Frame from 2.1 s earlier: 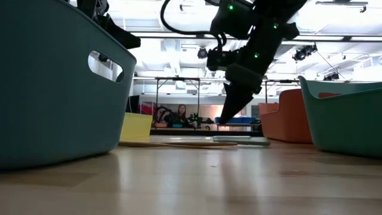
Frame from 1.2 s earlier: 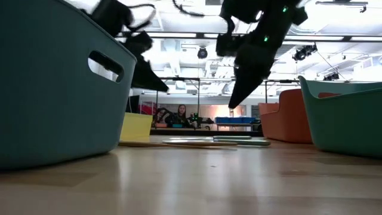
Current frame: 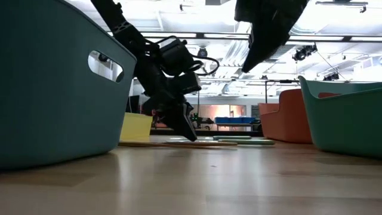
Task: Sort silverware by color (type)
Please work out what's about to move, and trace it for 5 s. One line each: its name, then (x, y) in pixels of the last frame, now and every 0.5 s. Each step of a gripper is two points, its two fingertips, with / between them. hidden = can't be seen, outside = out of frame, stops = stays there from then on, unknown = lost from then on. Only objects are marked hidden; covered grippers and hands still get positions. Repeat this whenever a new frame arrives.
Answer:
knife with pale green handle: (221, 142) (223, 142) (223, 142) (223, 142) (223, 140) (223, 139) (221, 129) (202, 75) (192, 49) (191, 35) (222, 34)
robot's left gripper: (192, 135)/(192, 135) (192, 135)/(192, 135) (191, 139)/(191, 139) (191, 139)/(191, 139) (191, 139)/(191, 139) (185, 116)/(185, 116) (174, 37)/(174, 37) (143, 2)/(143, 2) (138, 9)/(138, 9) (136, 28)/(136, 28) (134, 35)/(134, 35)
robot's right gripper: (244, 72)/(244, 72) (244, 121)/(244, 121) (261, 137)/(260, 136) (266, 151)/(266, 149) (268, 150)/(268, 150) (269, 150)/(269, 150) (264, 138)/(264, 138) (232, 91)/(233, 91) (200, 51)/(200, 51) (205, 61)/(205, 61) (245, 50)/(245, 50)

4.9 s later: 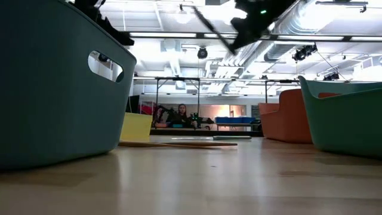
knife with pale green handle: (214, 30) (252, 50) (288, 73) hidden hidden hidden hidden hidden hidden hidden hidden
robot's right gripper: (230, 48)/(230, 48) (274, 51)/(275, 51) (312, 75)/(313, 75) (332, 96)/(332, 96) (334, 115)/(334, 115) (330, 116)/(330, 116) (329, 117)/(330, 117) (327, 117)/(329, 117) (325, 117)/(330, 116) (298, 81)/(302, 81) (240, 70)/(244, 73)

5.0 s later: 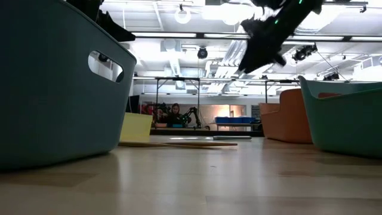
robot's left gripper: (136, 30)/(136, 30) (137, 36)/(137, 36) (154, 71)/(154, 71) (158, 72)/(158, 72) (160, 73)/(160, 73) (163, 61)/(163, 61) (158, 40)/(158, 40) (158, 40)/(158, 40) (155, 46)/(155, 46) (166, 67)/(166, 67) (181, 118)/(181, 118)
robot's right gripper: (240, 70)/(244, 73) (213, 112)/(213, 112) (219, 129)/(220, 129) (216, 136)/(216, 136) (210, 137)/(210, 137) (196, 124)/(196, 124) (187, 133)/(187, 133) (182, 138)/(182, 138) (177, 138)/(177, 138) (209, 95)/(209, 95) (233, 81)/(233, 81)

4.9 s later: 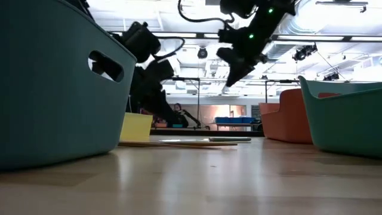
knife with pale green handle: (206, 140) (205, 140) (206, 140) (212, 140) (212, 140) (213, 140) (214, 140) (221, 140) (229, 140) (231, 140) (232, 140)
robot's left gripper: (180, 113)/(180, 113) (176, 129)/(176, 129) (172, 134)/(172, 134) (174, 141)/(174, 141) (173, 142)/(173, 142) (174, 142)/(174, 142) (174, 141)/(174, 141) (157, 119)/(157, 119) (161, 111)/(161, 111) (188, 123)/(188, 123) (201, 129)/(201, 129)
robot's right gripper: (228, 85)/(228, 85) (239, 65)/(239, 65) (239, 65)/(239, 65) (231, 78)/(231, 78) (233, 124)/(233, 123) (234, 143)/(234, 141) (238, 148)/(238, 148) (238, 142)/(238, 142) (236, 132)/(236, 132) (227, 122)/(227, 122) (216, 90)/(216, 90)

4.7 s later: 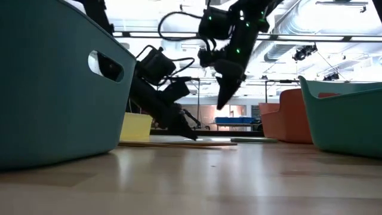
knife with pale green handle: (231, 140) (233, 140) (235, 140) (234, 140) (220, 140) (215, 140) (215, 140) (215, 140) (215, 139) (218, 137) (217, 125)
robot's left gripper: (197, 131)/(197, 131) (201, 129)/(201, 129) (202, 130)/(202, 130) (195, 143)/(195, 143) (177, 143)/(177, 143) (175, 143)/(175, 143) (175, 142)/(175, 142) (175, 142)/(175, 142) (175, 142)/(175, 142) (168, 127)/(168, 127) (164, 74)/(164, 74)
robot's right gripper: (219, 109)/(219, 109) (217, 77)/(217, 77) (218, 73)/(218, 73) (219, 74)/(219, 74) (238, 101)/(238, 101) (240, 116)/(242, 117) (251, 135)/(252, 133) (257, 146)/(256, 144) (260, 146)/(260, 146) (262, 145)/(262, 145) (249, 126)/(249, 126)

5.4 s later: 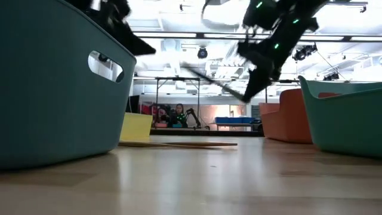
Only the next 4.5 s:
knife with pale green handle: (215, 83) (219, 43) (222, 19) (233, 28) (275, 67) (289, 99) hidden hidden hidden hidden
robot's left gripper: (157, 45)/(157, 45) (144, 19)/(144, 19) (144, 22)/(144, 22) (144, 24)/(144, 24) (144, 26)/(144, 26) (144, 26)/(144, 26) (144, 26)/(144, 26) (144, 29)/(144, 29) stops
robot's right gripper: (244, 100)/(244, 100) (232, 49)/(232, 49) (233, 52)/(233, 52) (241, 58)/(241, 58) (296, 91)/(297, 91) (323, 105)/(323, 105) (340, 102)/(340, 102) (338, 111)/(339, 111) (331, 115)/(334, 115) (318, 89)/(320, 88)

